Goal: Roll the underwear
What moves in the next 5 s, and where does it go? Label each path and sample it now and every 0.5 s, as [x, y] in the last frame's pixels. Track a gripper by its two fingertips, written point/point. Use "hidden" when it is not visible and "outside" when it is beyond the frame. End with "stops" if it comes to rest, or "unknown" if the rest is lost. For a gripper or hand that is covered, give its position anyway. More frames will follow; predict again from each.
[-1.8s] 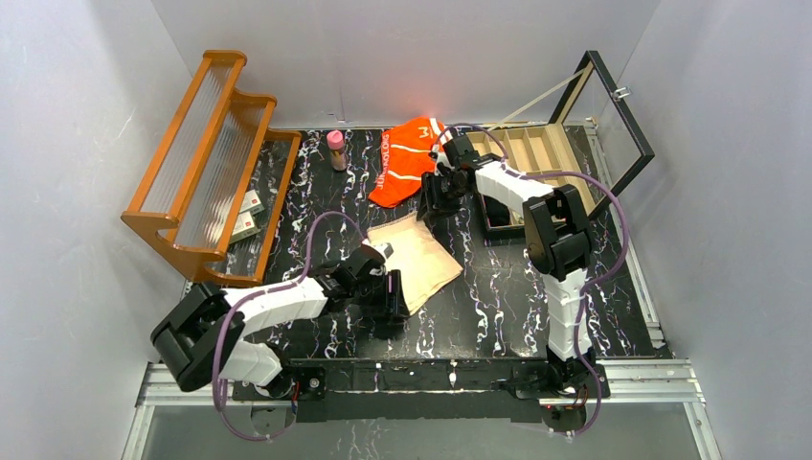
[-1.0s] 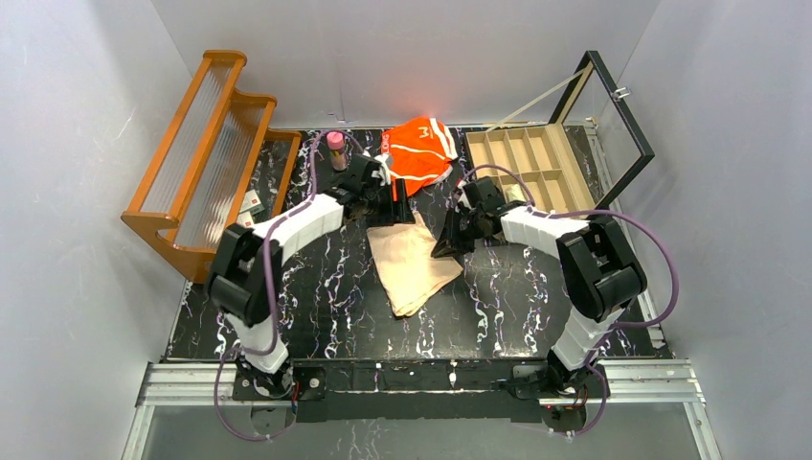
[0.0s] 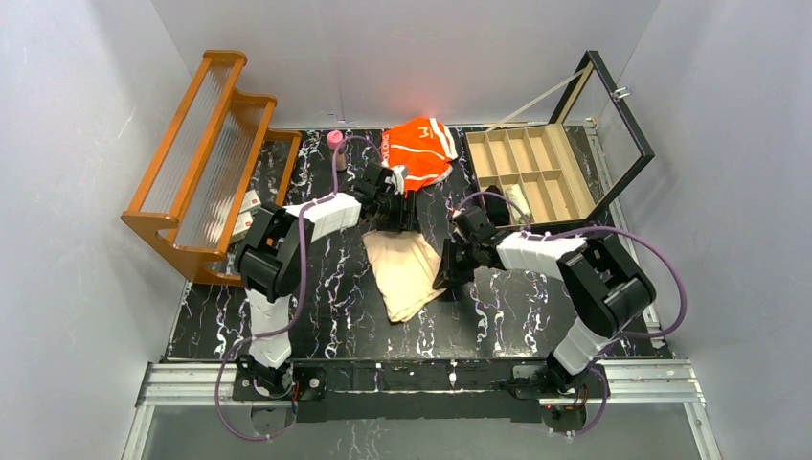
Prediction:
beige underwear: [403, 272] [406, 276] [408, 278] [408, 278] [409, 278] [407, 278] [403, 276] [399, 277] [396, 280] [393, 283] [391, 283]
robot's left gripper: [404, 229]/[419, 229] [407, 239]/[427, 239] [356, 242]/[378, 237] [352, 259]/[371, 251] [359, 259]/[372, 253] [361, 259]/[369, 255] [358, 258]/[363, 256] [356, 259]/[359, 257] [355, 259]/[357, 258] [352, 260]/[354, 259] [335, 265]/[349, 255]
robot's right gripper: [433, 287]/[435, 287] [431, 285]/[442, 287] [419, 257]/[435, 260] [413, 238]/[427, 242] [410, 241]/[415, 242] [410, 241]/[410, 241] [399, 237]/[400, 237] [390, 247]/[390, 247] [370, 248]/[370, 248] [367, 267]/[368, 266] [365, 268]/[366, 268]

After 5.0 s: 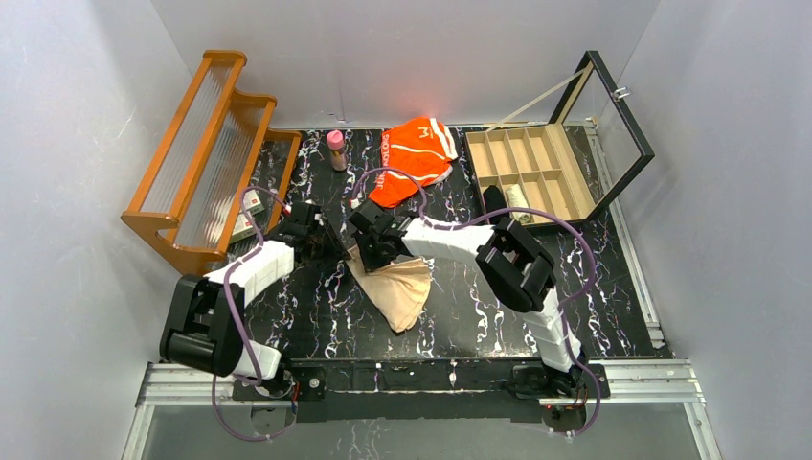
robot's left gripper: [339, 263]/[349, 256] [337, 263]/[354, 248] [344, 261]/[360, 242] [347, 266]/[360, 250] [353, 258]/[355, 255] stops
robot's right gripper: [366, 269]/[367, 269] [364, 269]/[366, 269] [364, 269]/[365, 268] [365, 269]/[367, 269] [355, 266]/[371, 261] [409, 261]/[431, 252] [411, 270]/[423, 254] [413, 272]/[419, 259] [417, 269]/[419, 265] [418, 267]/[418, 267] [402, 286]/[402, 286]

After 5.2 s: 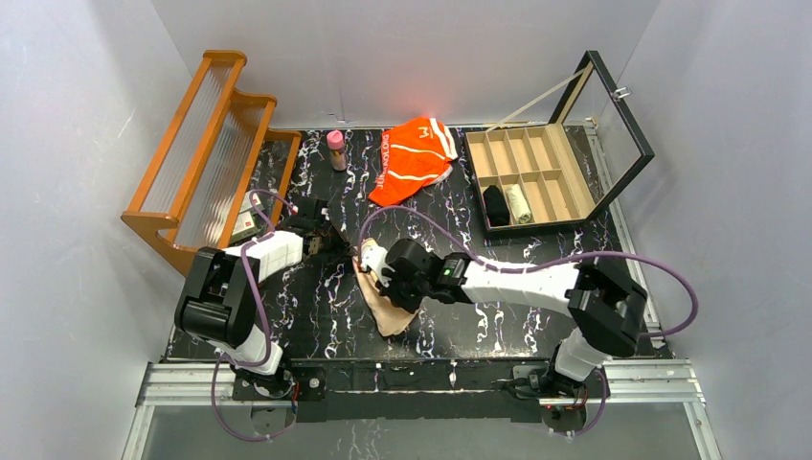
robot's left gripper: [355, 254]/[356, 253] [345, 255]/[359, 244] [347, 250]/[358, 240] [356, 259]/[360, 254] [359, 253]/[359, 253] [362, 244]/[362, 244] [353, 241]/[362, 235] [342, 232]/[355, 222] [361, 242]/[368, 233] [365, 247]/[367, 245] [360, 247]/[360, 247]
robot's right gripper: [393, 304]/[393, 304] [384, 316]/[384, 316] [381, 317]/[381, 317] [380, 317]/[380, 317] [379, 317]/[379, 317] [368, 307]/[368, 307] [367, 314]/[367, 314] stops

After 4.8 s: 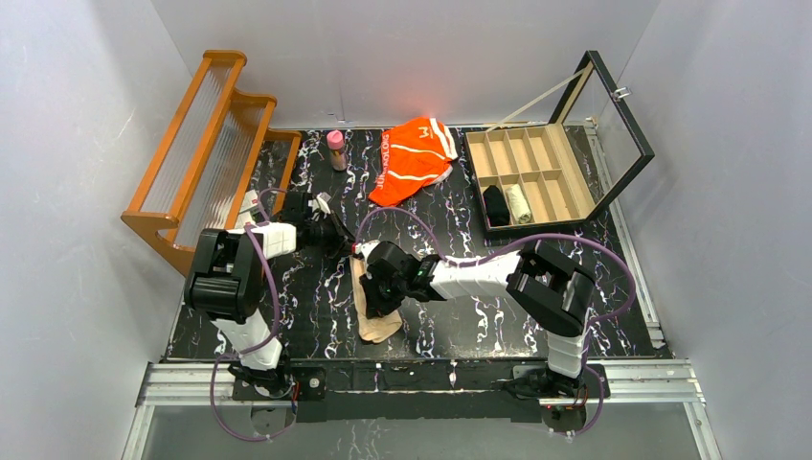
beige underwear: [374, 292] [376, 293] [371, 296] [370, 297] [370, 299] [370, 299] [369, 304] [368, 312] [367, 320] [369, 320] [375, 317]
robot's left gripper: [367, 249]/[367, 249] [358, 248]/[358, 248] [351, 248]/[351, 248] [349, 253]/[349, 253] [349, 254]/[349, 254] [347, 253]/[347, 253] [344, 265]/[344, 265] [335, 285]/[335, 285] [320, 298]/[329, 290] [297, 275]/[317, 258] [289, 276]/[312, 259]
robot's right gripper: [367, 316]/[368, 316] [370, 315]/[370, 314] [366, 327]/[374, 321] [358, 315]/[365, 310] [363, 320]/[366, 318] [366, 317]/[366, 317] [370, 326]/[370, 326] [374, 340]/[374, 340] [376, 351]/[383, 344] [359, 338]/[366, 331] [376, 356]/[382, 350]

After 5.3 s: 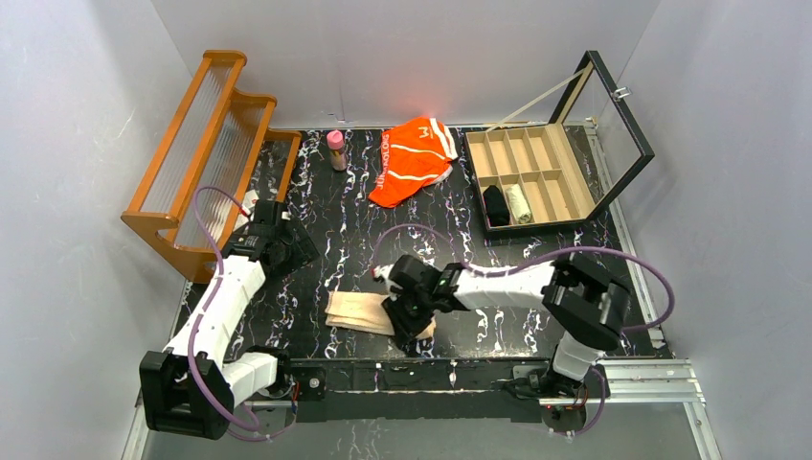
beige underwear: [378, 315] [377, 300] [376, 286] stops
robot's left gripper: [291, 274]/[315, 258] [337, 270]/[359, 260] [362, 304]/[381, 294] [341, 292]/[366, 277] [332, 304]/[358, 287] [333, 311]/[358, 294] [336, 316]/[359, 297] [346, 317]/[362, 304] [357, 319]/[366, 312] stops
robot's right gripper: [397, 342]/[404, 336] [406, 287]/[426, 285] [379, 251]/[399, 252] [401, 252]/[426, 253] [387, 310]/[410, 314] [371, 312]/[390, 319] [382, 320]/[385, 321] [387, 319]/[389, 319] [386, 319]/[387, 320] [385, 319]/[388, 320] [392, 291]/[416, 280]

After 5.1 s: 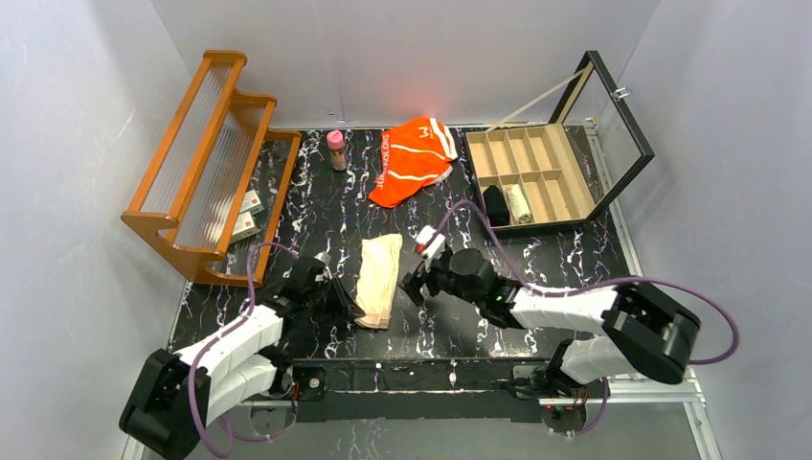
beige underwear: [378, 281] [382, 280] [384, 278] [384, 279] [385, 279] [386, 278] [397, 293] [413, 295] [428, 294] stops
robot's left gripper: [363, 314]/[364, 314] [365, 312]/[367, 311] [365, 311]/[367, 310] [365, 311]/[366, 310] [364, 311]/[366, 310] [354, 306]/[363, 300] [351, 303]/[364, 294] [358, 298]/[370, 289] [371, 309]/[387, 298] [386, 309]/[398, 301] [395, 313]/[395, 313]
robot's right gripper: [397, 282]/[418, 255] [404, 319]/[397, 291] [392, 326]/[382, 305] [386, 328]/[379, 316] [383, 327]/[380, 322] [381, 323]/[381, 323] [388, 330]/[388, 330] [404, 324]/[404, 324] [405, 317]/[405, 317] [406, 323]/[406, 323] [405, 328]/[407, 321]

